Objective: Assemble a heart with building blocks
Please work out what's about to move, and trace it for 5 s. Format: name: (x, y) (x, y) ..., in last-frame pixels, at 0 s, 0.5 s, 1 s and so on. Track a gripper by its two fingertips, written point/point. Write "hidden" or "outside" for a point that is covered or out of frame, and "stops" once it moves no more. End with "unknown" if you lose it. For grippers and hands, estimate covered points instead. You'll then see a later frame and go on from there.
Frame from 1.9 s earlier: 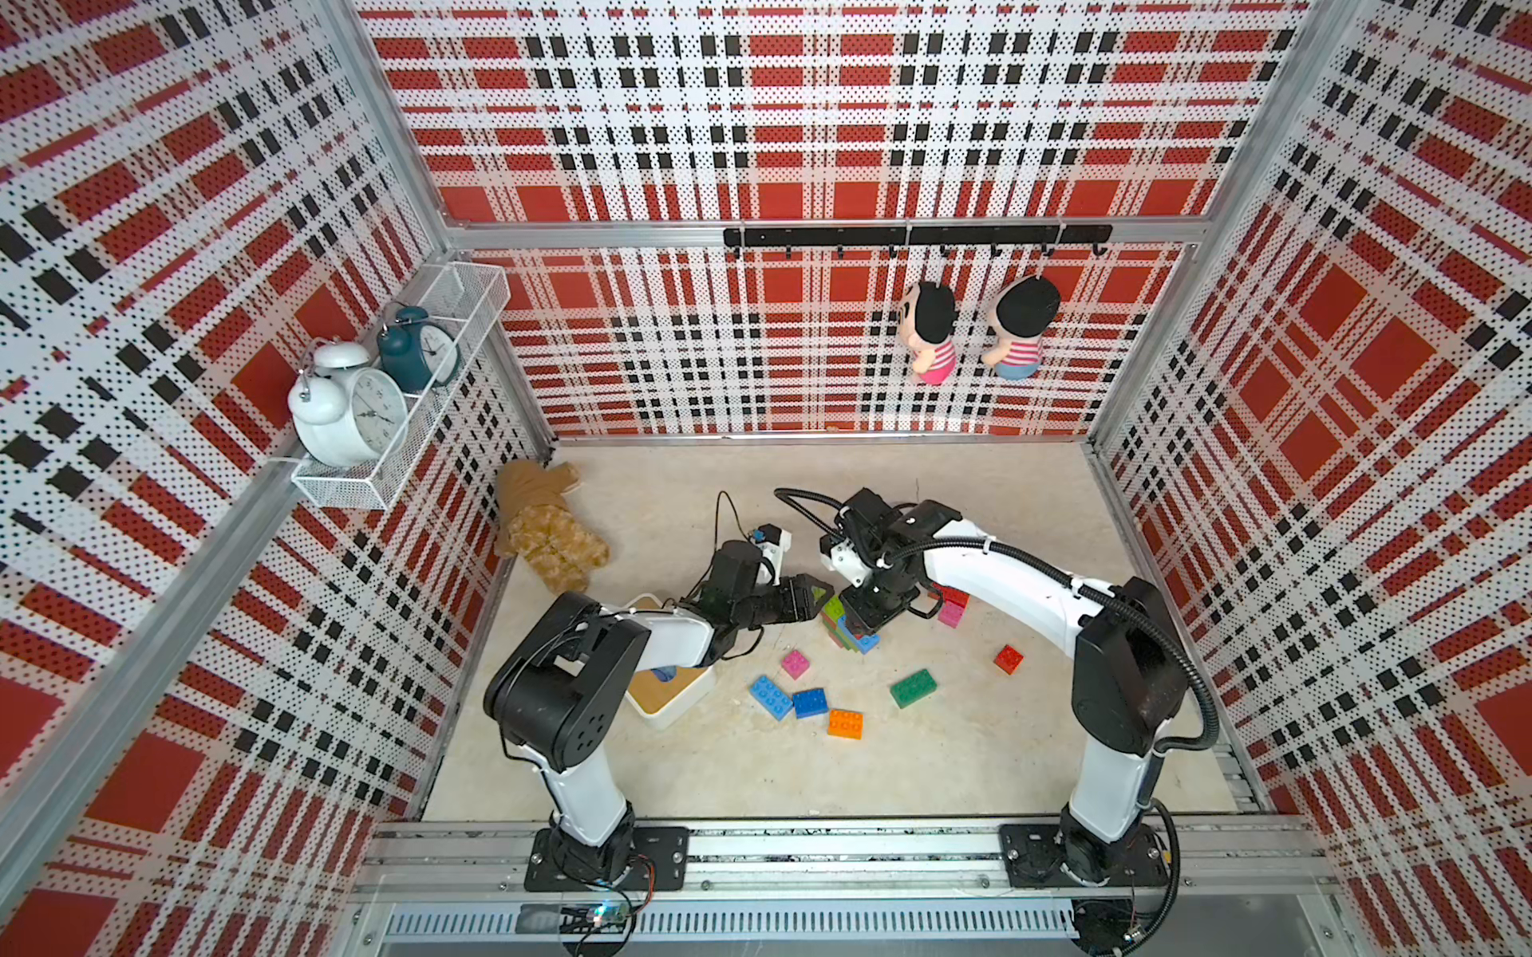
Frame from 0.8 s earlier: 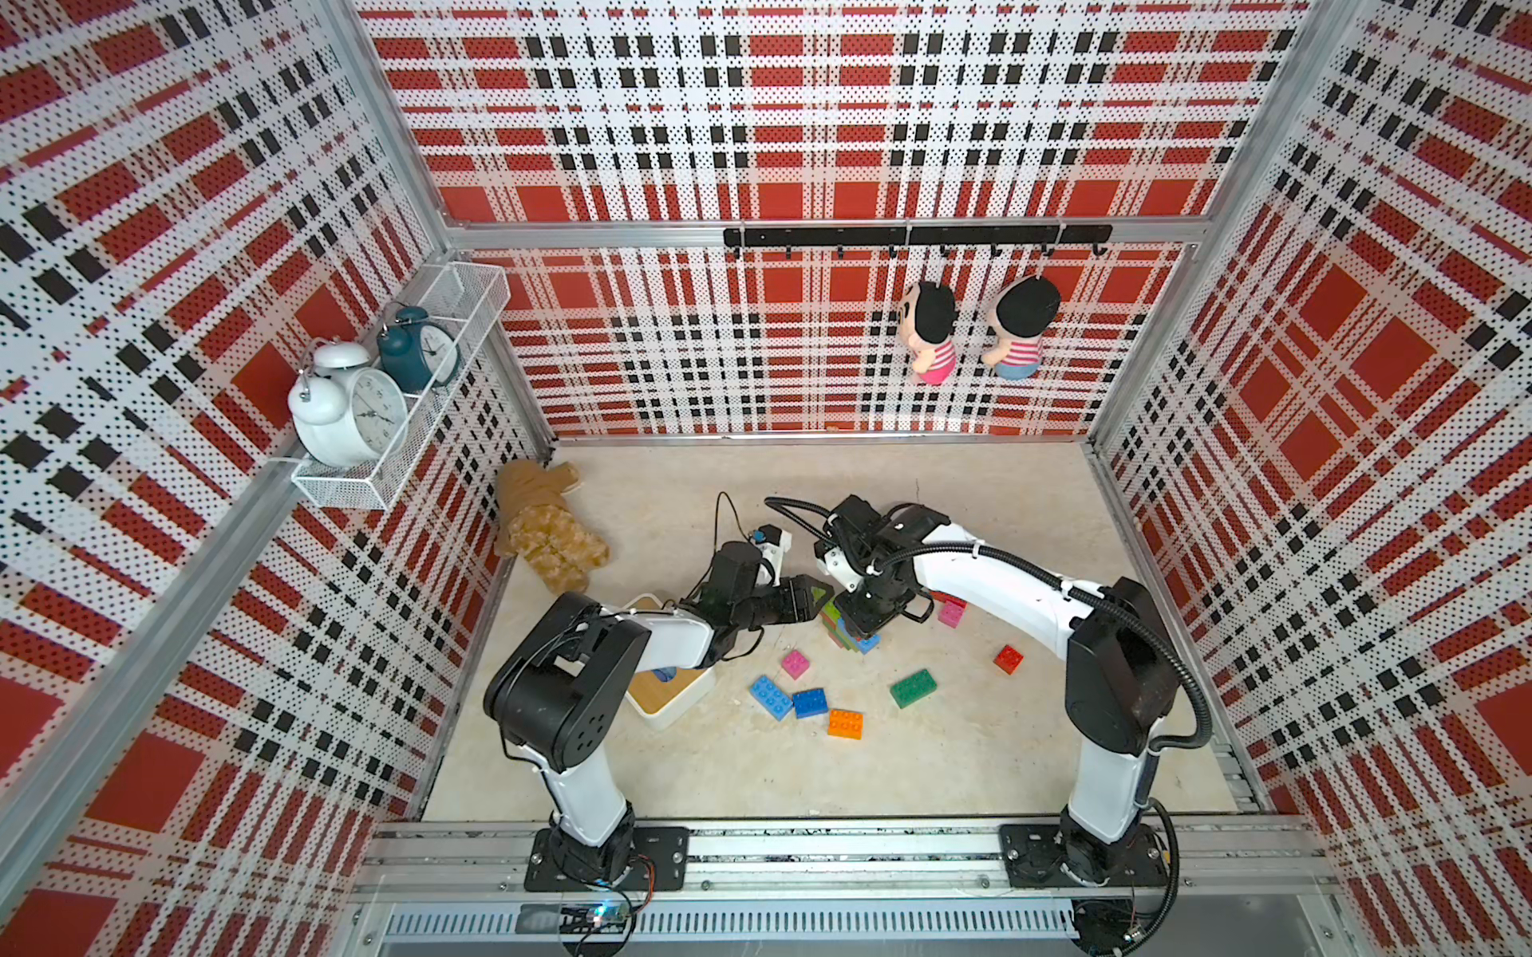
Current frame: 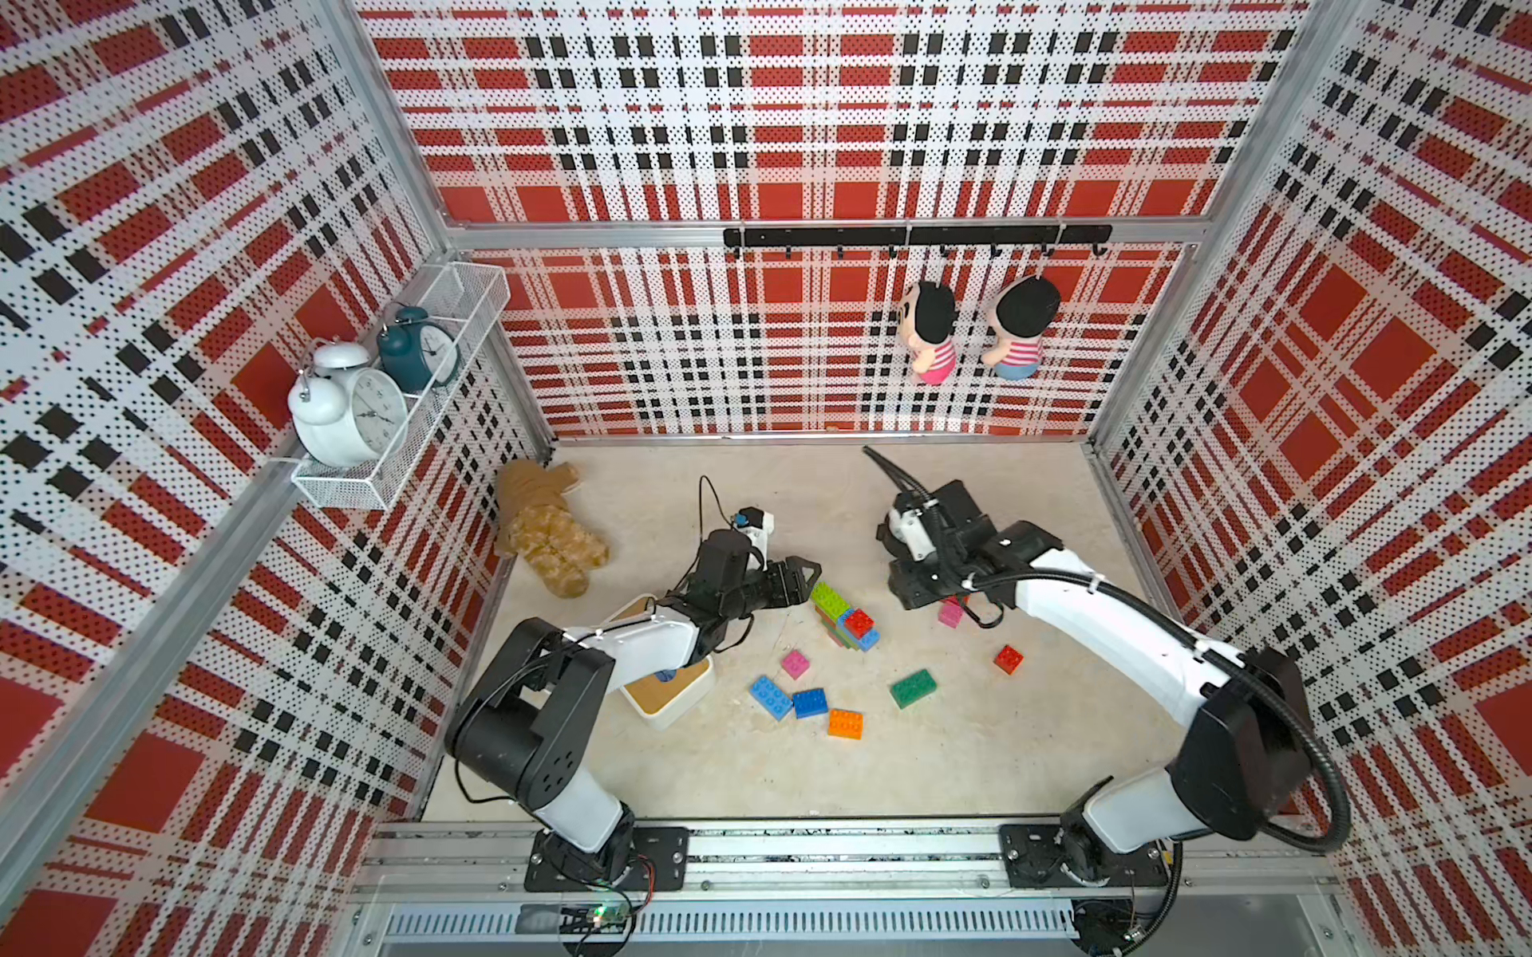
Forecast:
pink block: (950, 612) (950, 612) (951, 613) (954, 616) (958, 617) (958, 617) hidden (888, 632) (884, 635) (873, 644) (868, 646)
robot's left gripper: (790, 574)/(822, 571) (838, 555)/(876, 566) (874, 569)/(911, 591) (869, 569)/(906, 590) (869, 570)/(905, 591) (867, 570)/(904, 590) (780, 574)/(813, 577) (778, 618)/(799, 616) (794, 600)/(814, 599) (808, 590)/(828, 590) (827, 589)/(845, 590)
robot's right gripper: (891, 584)/(920, 574) (967, 599)/(994, 603) (950, 605)/(980, 614) (943, 608)/(972, 616) (951, 613)/(974, 619) (952, 611)/(971, 615) (913, 595)/(931, 594) (887, 627)/(903, 621) (878, 638)/(893, 631) (866, 648)/(880, 641) (857, 655)/(871, 647)

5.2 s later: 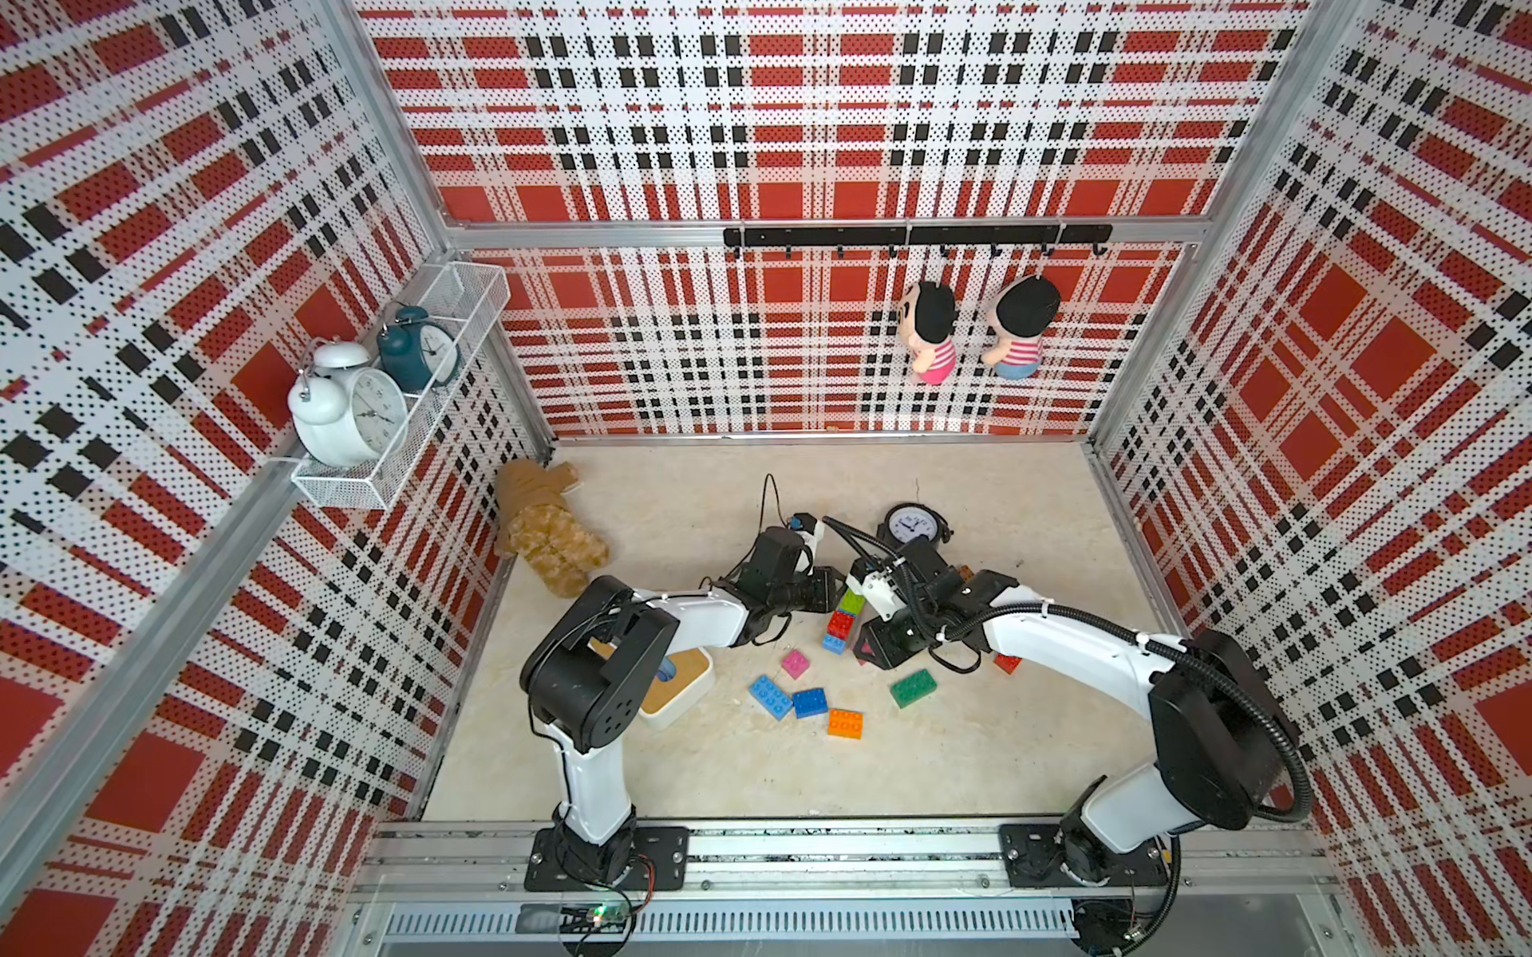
pink block: (866, 646) (883, 608) hidden hidden hidden hidden hidden hidden hidden hidden (898, 584)
robot's left gripper: (833, 584)/(851, 585) (816, 567)/(836, 567) (771, 565)/(812, 566) (769, 577)/(813, 580) (771, 577)/(816, 580) (776, 573)/(821, 577) (780, 575)/(827, 579) (799, 578)/(843, 578) (806, 595)/(845, 591) stops
robot's right gripper: (857, 653)/(871, 645) (877, 606)/(893, 599) (847, 550)/(862, 543) (848, 566)/(863, 558) (858, 580)/(873, 572) (877, 591)/(892, 583) (893, 609)/(908, 601) (906, 598)/(923, 590) (893, 600)/(908, 589) (881, 607)/(893, 594) (890, 583)/(902, 568)

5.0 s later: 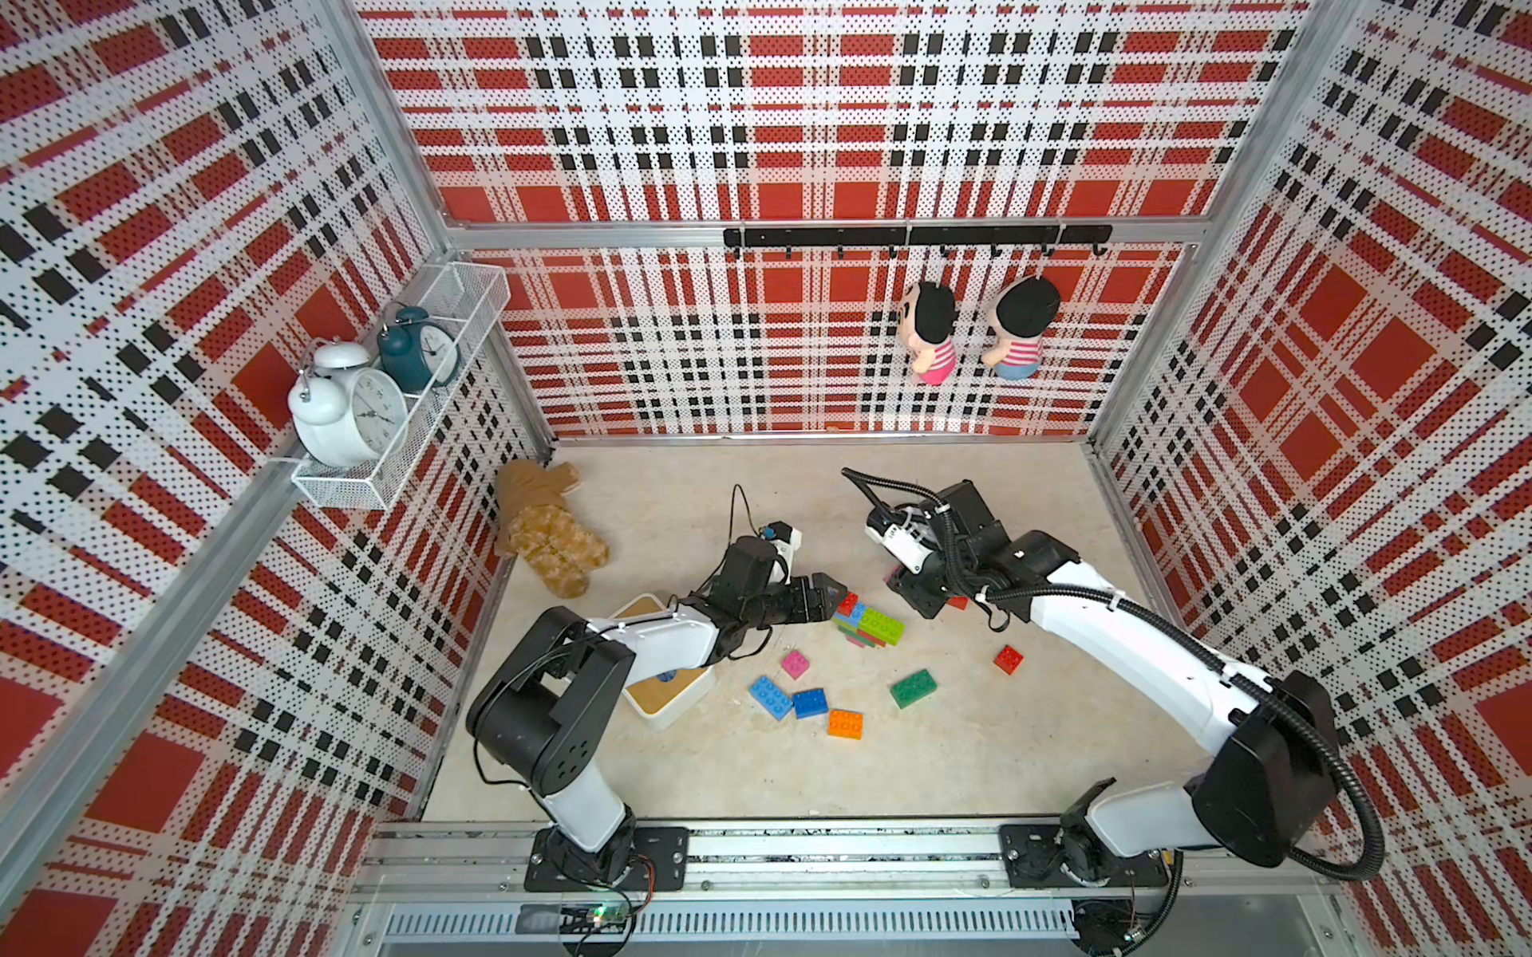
robot's left gripper: (809, 595)/(845, 592) (809, 595)/(845, 591) (809, 595)/(845, 592) (809, 595)/(845, 592) (810, 596)/(845, 592) (810, 597)/(844, 593) (810, 596)/(844, 594) (809, 597)/(843, 594) (800, 576)/(839, 572) (764, 571)/(805, 566) (762, 571)/(804, 565)
robot's right gripper: (890, 584)/(902, 570) (887, 608)/(896, 593) (880, 624)/(888, 608) (877, 624)/(885, 609) (877, 625)/(884, 610) (876, 625)/(884, 610) (876, 629)/(884, 613) (867, 630)/(883, 603) (858, 622)/(877, 592) (851, 625)/(870, 601) (850, 627)/(866, 608)

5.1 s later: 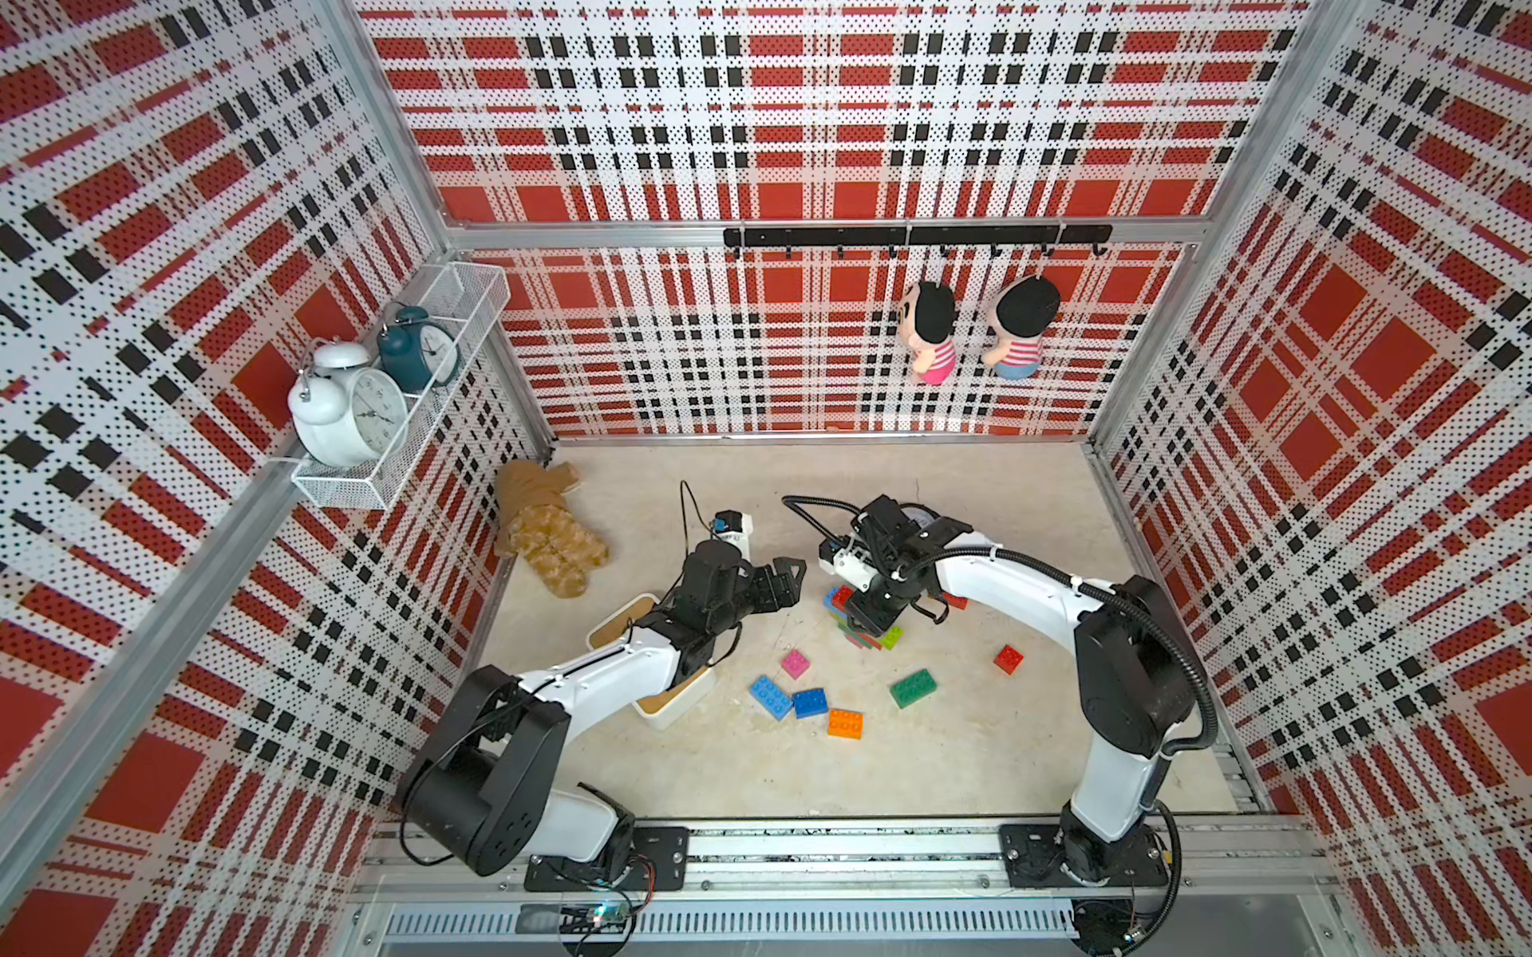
multicolored block assembly: (864, 620) (857, 618) (837, 589) (803, 555) (782, 555) stops
small red block: (843, 596) (838, 594) (827, 562) (801, 526) (781, 528) (778, 541) stops
robot's left gripper: (762, 571)/(804, 565) (762, 571)/(804, 565) (727, 555)/(771, 544) (714, 544)/(762, 531) (722, 549)/(768, 537) (723, 551)/(769, 538) (723, 557)/(773, 547) (751, 624)/(805, 620) (801, 651)/(855, 662) (807, 644)/(863, 658) (810, 639)/(866, 654)
robot's right gripper: (850, 627)/(865, 609) (851, 622)/(862, 609) (835, 586)/(847, 578) (795, 549)/(805, 548) (780, 540)/(790, 542) (782, 542)/(794, 544) (810, 550)/(829, 546) (858, 637)/(883, 623) (876, 666)/(911, 651) (887, 687)/(923, 674) (887, 707)/(920, 694)

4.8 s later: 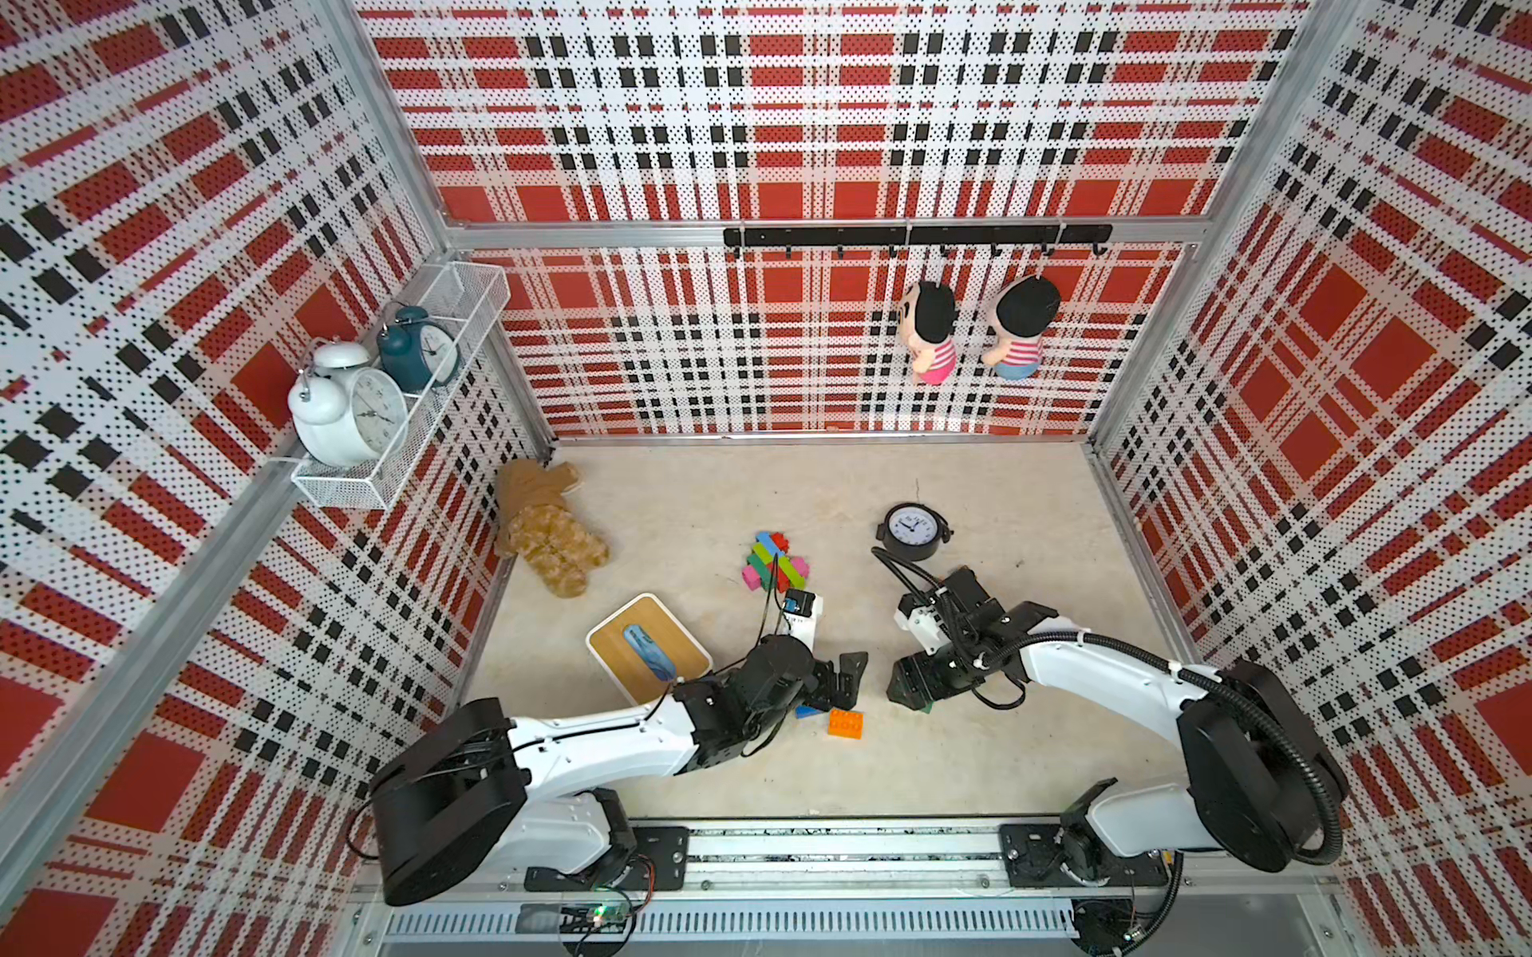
dark green block: (912, 689) (910, 691) (909, 701) (907, 701) (907, 701) (866, 675) (824, 655) (803, 659) stops
robot's left gripper: (809, 643)/(865, 657) (802, 643)/(856, 654) (781, 653)/(831, 656) (780, 651)/(829, 653) (780, 650)/(829, 652) (751, 632)/(797, 626) (689, 633)/(727, 607) (684, 637)/(715, 608) stops
robot's right gripper: (890, 697)/(925, 684) (892, 703)/(924, 688) (889, 702)/(918, 685) (894, 703)/(915, 690) (897, 704)/(913, 694) (872, 675)/(888, 665) (801, 653)/(815, 642) (785, 665)/(800, 653) stops

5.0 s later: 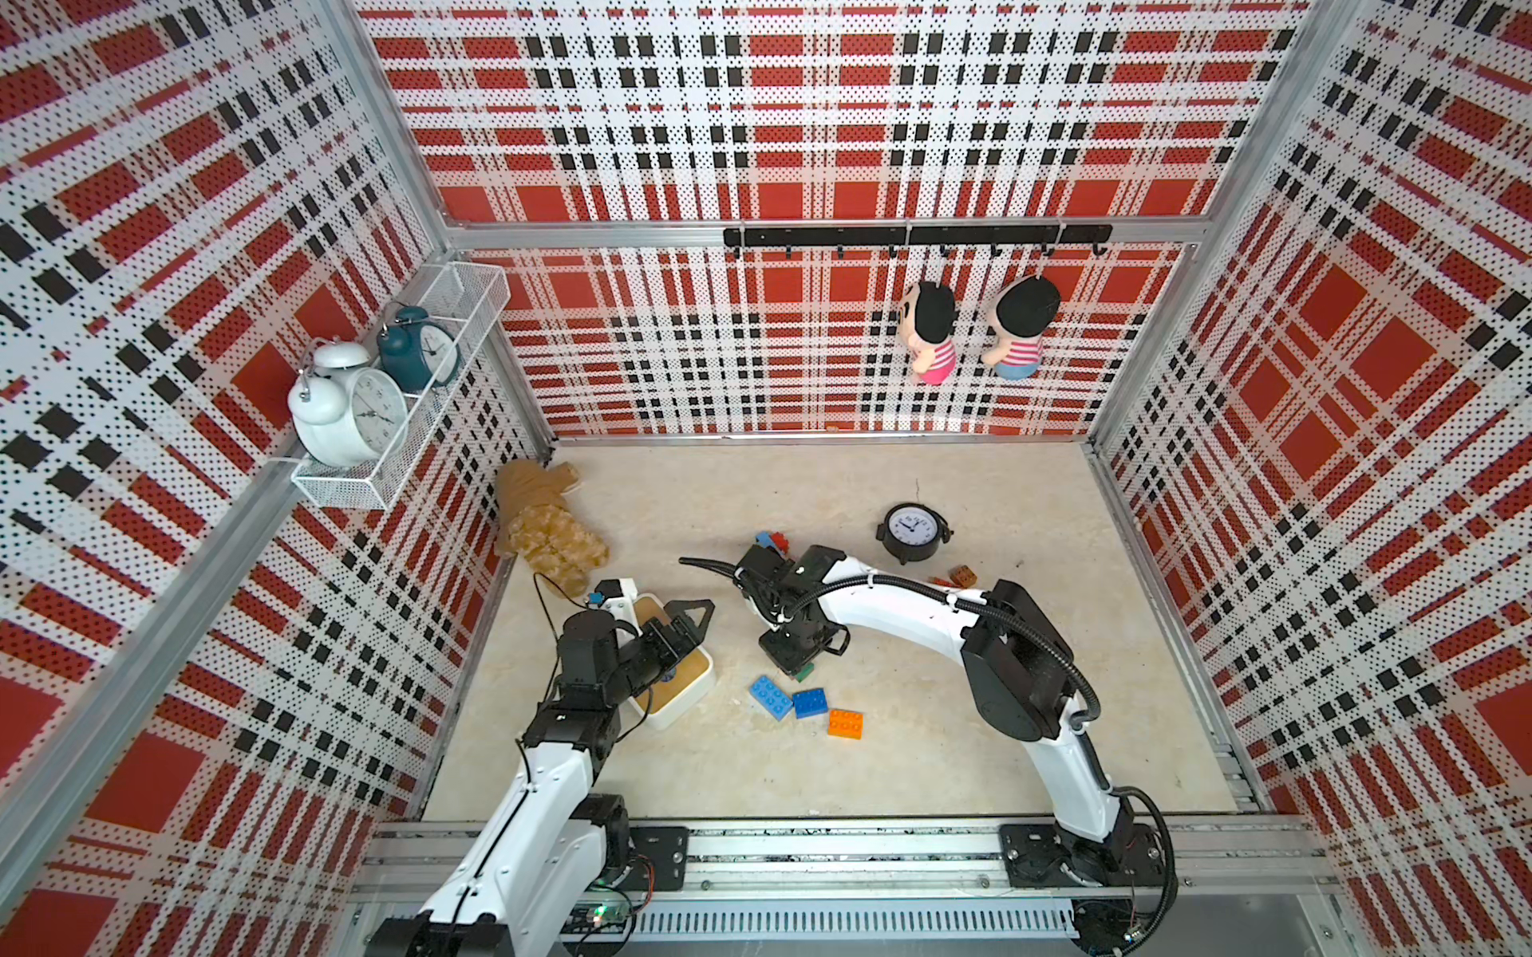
dark green block: (795, 663) (795, 663) (823, 653) (869, 643) (871, 641) hidden hidden hidden hidden hidden (869, 641)
dark blue block: (809, 701) (809, 701) (809, 701) (809, 701) (809, 701) hidden hidden hidden hidden hidden (883, 646)
robot's left gripper: (680, 634)/(711, 605) (676, 633)/(707, 603) (701, 628)/(737, 605) (754, 618)/(797, 608) (691, 617)/(726, 594) (673, 631)/(702, 602) (679, 638)/(707, 607) (680, 640)/(708, 609) (680, 641)/(709, 610) (761, 620)/(799, 604) (812, 628)/(851, 618)
robot's right gripper: (786, 668)/(801, 655) (784, 671)/(797, 656) (826, 652)/(840, 641) (860, 647)/(877, 632) (828, 665)/(843, 639) (808, 711)/(813, 677) (798, 717)/(801, 687) (797, 713)/(799, 690) (798, 707)/(800, 689) (848, 637)/(856, 621) (870, 639)/(882, 627)

